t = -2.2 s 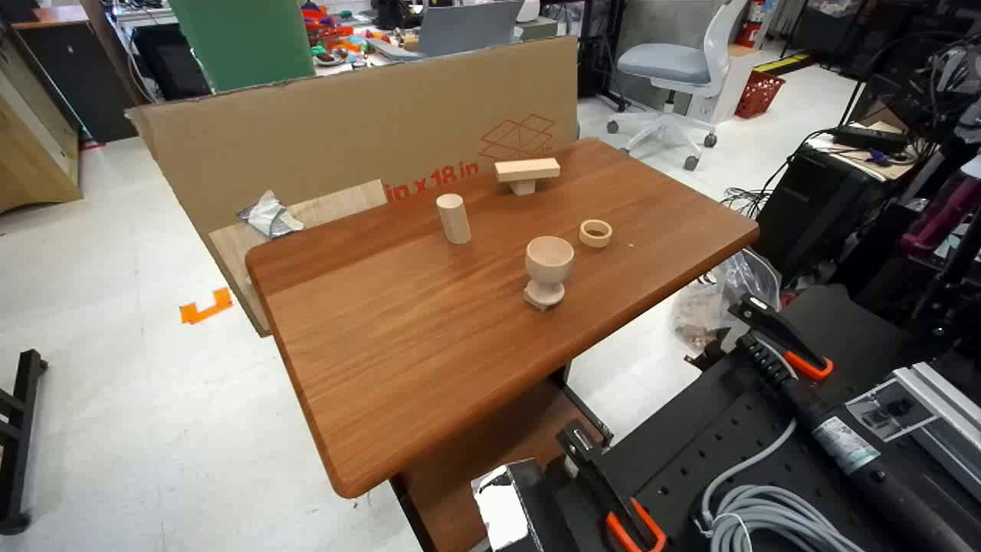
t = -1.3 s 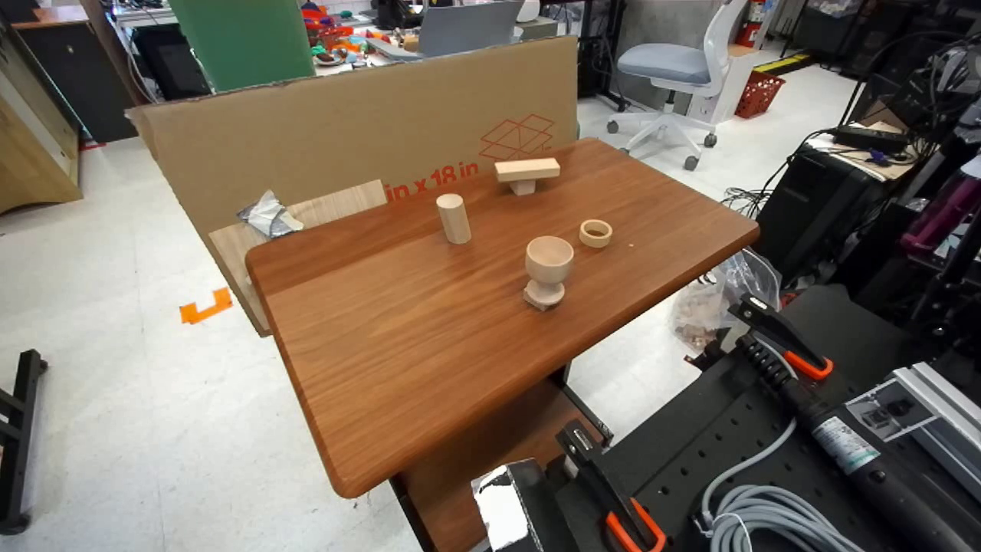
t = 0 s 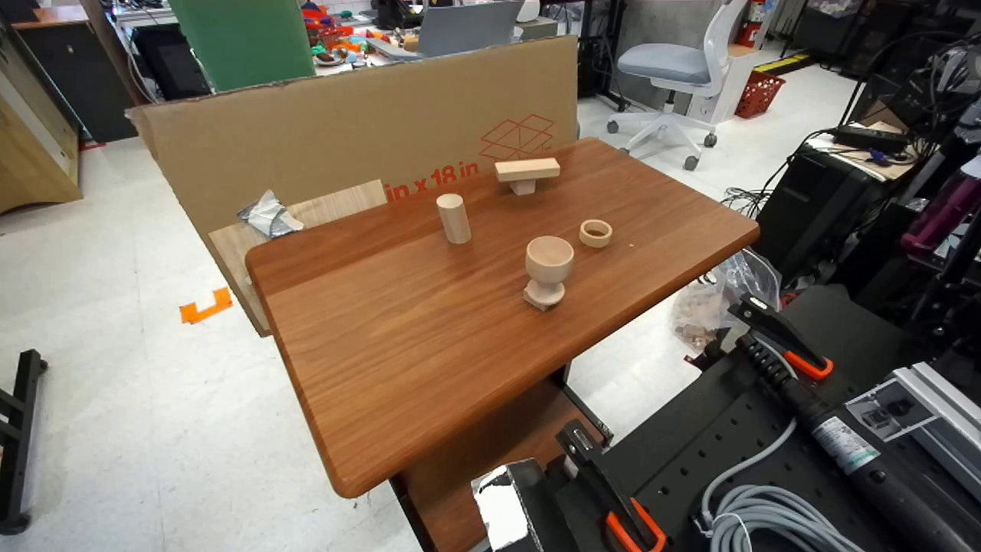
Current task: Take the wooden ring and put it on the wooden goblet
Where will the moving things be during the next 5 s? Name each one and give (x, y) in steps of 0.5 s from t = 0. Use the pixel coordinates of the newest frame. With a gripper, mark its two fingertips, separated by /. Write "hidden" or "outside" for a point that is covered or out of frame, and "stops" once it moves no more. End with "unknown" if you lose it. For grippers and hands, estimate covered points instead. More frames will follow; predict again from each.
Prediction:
wooden ring: (595, 233) (595, 233) (595, 233) (595, 233) (595, 233) (595, 233) (595, 233) (595, 233) (595, 233) (589, 231) (592, 214)
gripper: outside (743, 50)/(688, 50) (672, 128)/(624, 146) (652, 172)/(607, 193) (652, 195)/(610, 221) (646, 207)/(606, 236) (640, 214)/(601, 244) (638, 220)/(601, 251) (625, 228)/(595, 255) (607, 232)/(590, 247) (592, 211)/(573, 225)

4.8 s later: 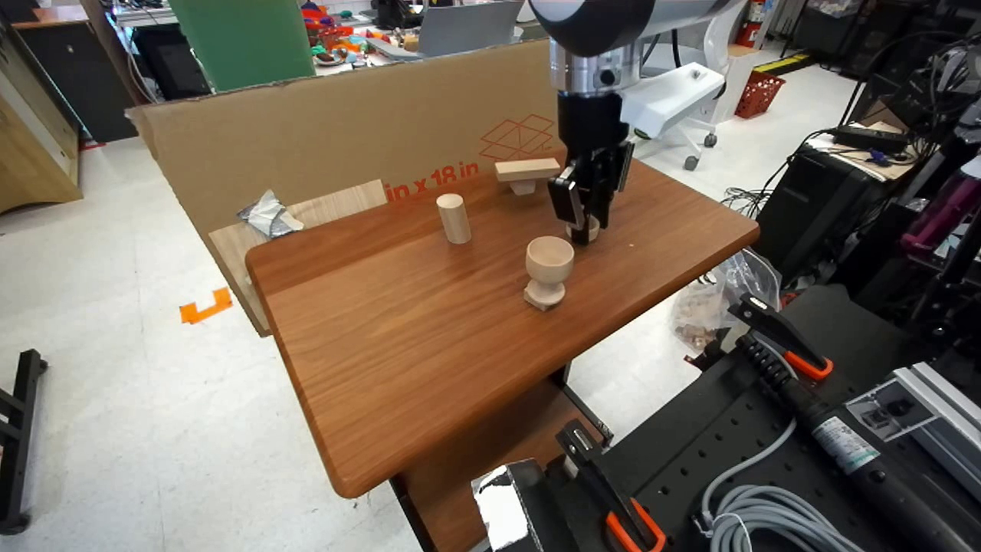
wooden ring: (583, 228) (605, 191) (615, 177) (606, 197) (597, 218) (581, 230) (558, 234) (558, 244) (553, 246) stops
gripper: (599, 227)/(582, 243) (615, 178)/(592, 191) (642, 181)/(618, 194) (632, 218)/(611, 237) (617, 227)/(597, 248) (599, 220)/(578, 241) (577, 227)/(557, 248) (578, 238)/(560, 261) (572, 240)/(555, 263) (569, 241)/(552, 265) (575, 221)/(540, 267)

